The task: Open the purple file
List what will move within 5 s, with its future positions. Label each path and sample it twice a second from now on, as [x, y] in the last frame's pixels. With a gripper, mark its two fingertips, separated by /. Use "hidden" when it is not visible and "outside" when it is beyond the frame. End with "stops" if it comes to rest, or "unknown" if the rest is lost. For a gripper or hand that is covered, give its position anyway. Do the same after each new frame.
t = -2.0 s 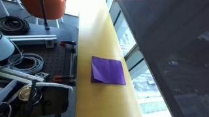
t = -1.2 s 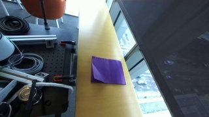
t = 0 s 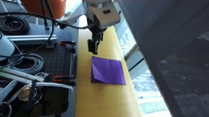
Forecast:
purple file folder: [107, 71] [107, 71] [107, 71] [107, 71] [107, 71] [107, 71] [107, 66] [109, 66] [110, 71] [110, 76] [110, 79]
gripper: [96, 54]/[100, 41] [97, 66]/[101, 54] [97, 77]/[100, 65] [94, 82]/[96, 70] [95, 84]/[97, 72] [96, 82]/[97, 75] [97, 77]/[97, 76] [101, 73]/[101, 73] [103, 74]/[103, 74] [102, 79]/[102, 79] [102, 72]/[102, 72]

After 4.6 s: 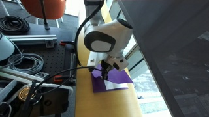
purple file folder: [110, 77] [110, 80] [111, 82] [112, 81] [113, 76] [112, 71] [111, 69] stops
gripper: [102, 79]/[102, 79] [102, 70]/[102, 70] [107, 70]/[107, 70] [106, 62]/[106, 62] [105, 51]/[105, 51] [104, 47]/[104, 47] [102, 45]/[102, 45] [102, 45]/[102, 45] [101, 45]/[101, 45] [100, 47]/[99, 45] [99, 44]/[98, 38]

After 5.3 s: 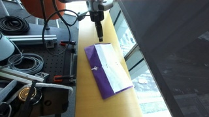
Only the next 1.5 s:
gripper: [101, 41]/[99, 35] [93, 46]/[91, 36] [96, 45]/[94, 31] [97, 45]/[96, 32]

